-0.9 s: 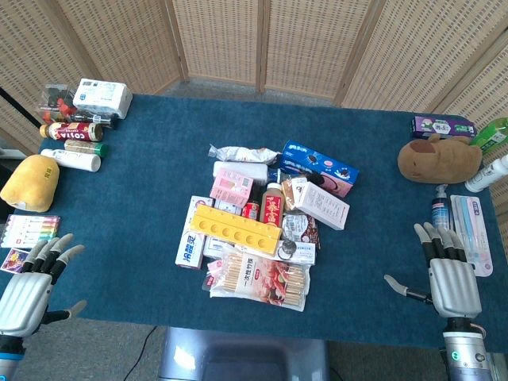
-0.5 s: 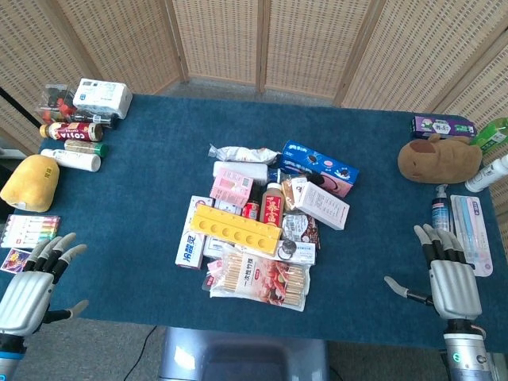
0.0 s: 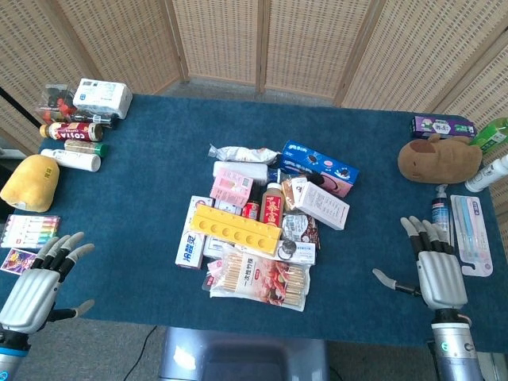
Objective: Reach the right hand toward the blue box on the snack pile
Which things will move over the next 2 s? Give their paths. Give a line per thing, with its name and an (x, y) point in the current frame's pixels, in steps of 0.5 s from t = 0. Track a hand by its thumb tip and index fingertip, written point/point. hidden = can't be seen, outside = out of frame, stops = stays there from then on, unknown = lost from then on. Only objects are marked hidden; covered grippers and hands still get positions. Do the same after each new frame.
left robot hand: (94, 301)/(94, 245) (98, 304)/(100, 248) (97, 305)/(99, 248) (90, 306)/(90, 251) (86, 311)/(84, 255)
right robot hand: (374, 271)/(402, 219) (335, 233)/(354, 182) (319, 206)/(331, 159) (324, 190)/(334, 145) (339, 188)/(341, 158)

